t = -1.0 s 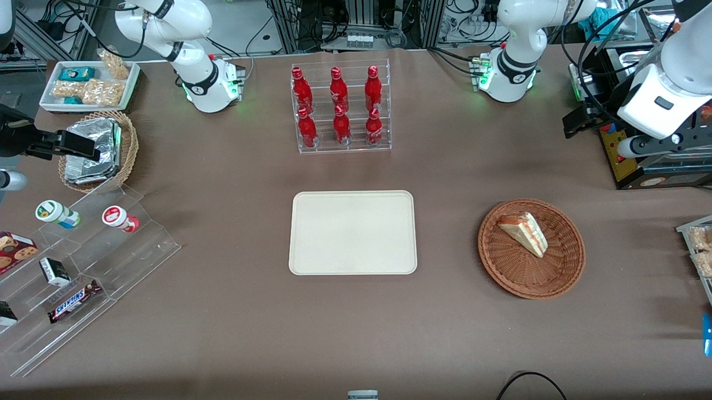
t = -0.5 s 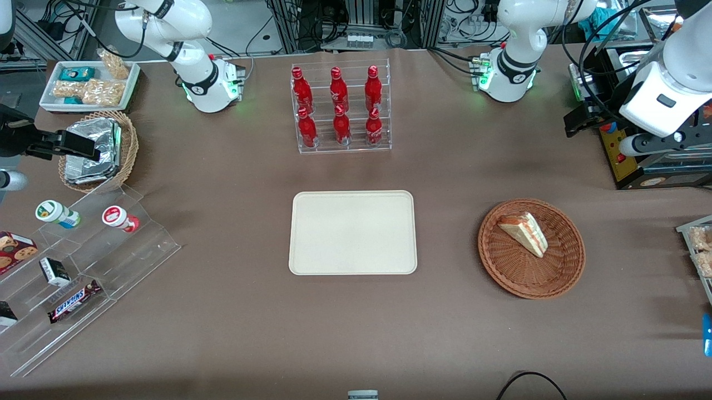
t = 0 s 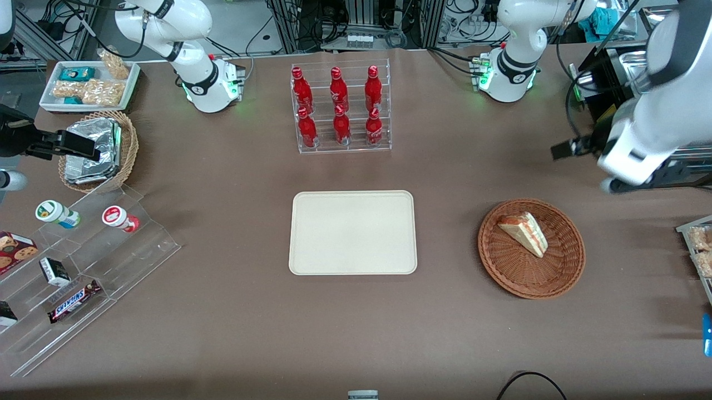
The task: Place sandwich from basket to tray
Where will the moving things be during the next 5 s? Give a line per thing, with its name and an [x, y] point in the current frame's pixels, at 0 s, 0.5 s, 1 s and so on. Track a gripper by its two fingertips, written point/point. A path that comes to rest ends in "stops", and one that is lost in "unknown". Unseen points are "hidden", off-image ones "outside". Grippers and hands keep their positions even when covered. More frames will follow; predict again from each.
triangular sandwich: [525, 232] [525, 232] [525, 232] [525, 232] [525, 232] [522, 236] [465, 229] [408, 222] [356, 216] stops
gripper: [556, 154]/[598, 144] [521, 207]/[551, 193] [511, 224]/[532, 204] [506, 232]/[525, 211] [514, 234]/[530, 215] [519, 231]/[524, 225] [473, 206]/[478, 203] [378, 196]/[384, 195] [351, 199]/[360, 198] [343, 198]/[372, 196] [395, 183]/[431, 179]

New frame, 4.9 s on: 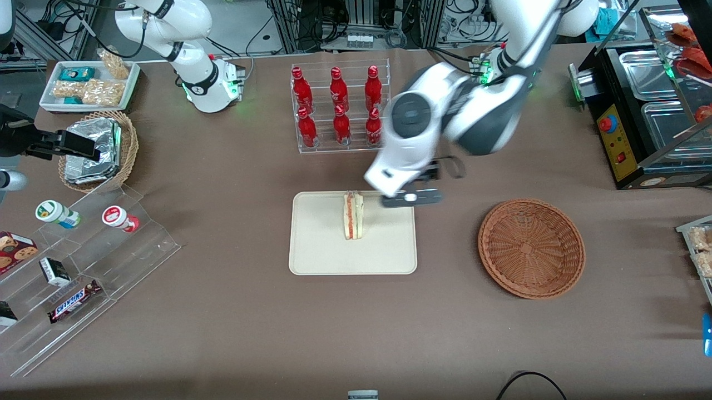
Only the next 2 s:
gripper: [386, 185]/[422, 182] [506, 153]/[548, 150] [580, 137]/[625, 131] [577, 132]/[624, 127] [573, 123]/[621, 119]

